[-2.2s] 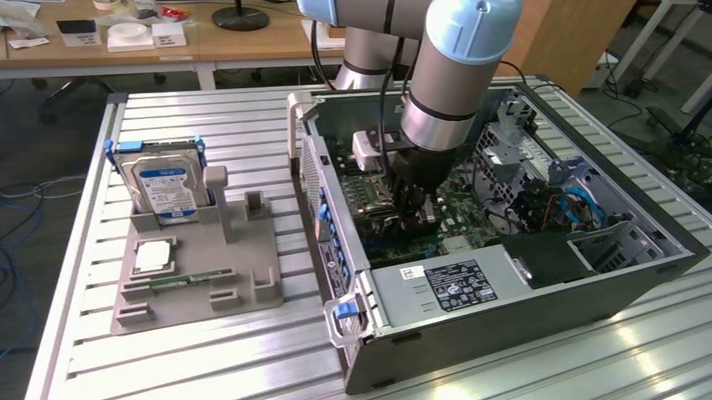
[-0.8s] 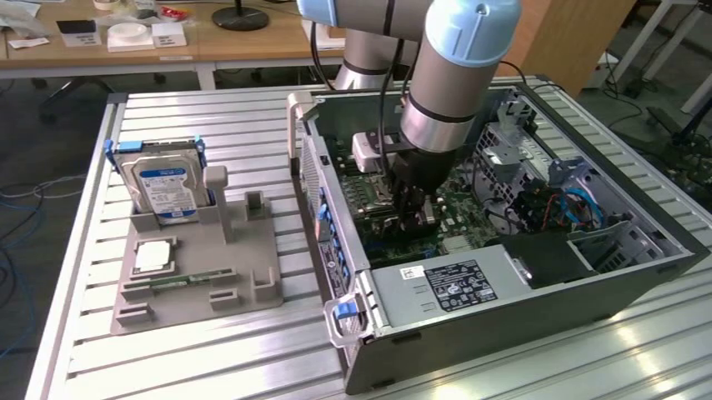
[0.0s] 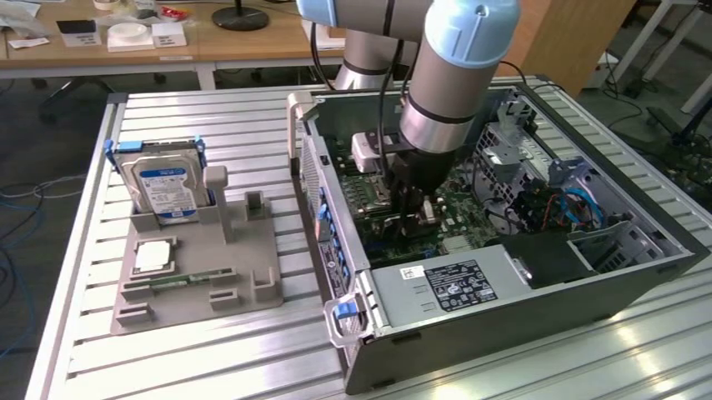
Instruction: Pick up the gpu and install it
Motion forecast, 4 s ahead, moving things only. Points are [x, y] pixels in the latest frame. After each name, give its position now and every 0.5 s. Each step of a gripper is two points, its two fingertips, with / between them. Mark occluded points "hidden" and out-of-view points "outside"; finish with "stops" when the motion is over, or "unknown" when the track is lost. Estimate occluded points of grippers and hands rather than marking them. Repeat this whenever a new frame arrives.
gripper: [394, 221]/[401, 237] [393, 217]/[402, 240] [394, 216]/[403, 238] [395, 210]/[405, 232] [397, 201]/[407, 224] [400, 193]/[410, 216] [401, 186]/[412, 209] [403, 179]/[414, 202] [405, 173]/[416, 197]

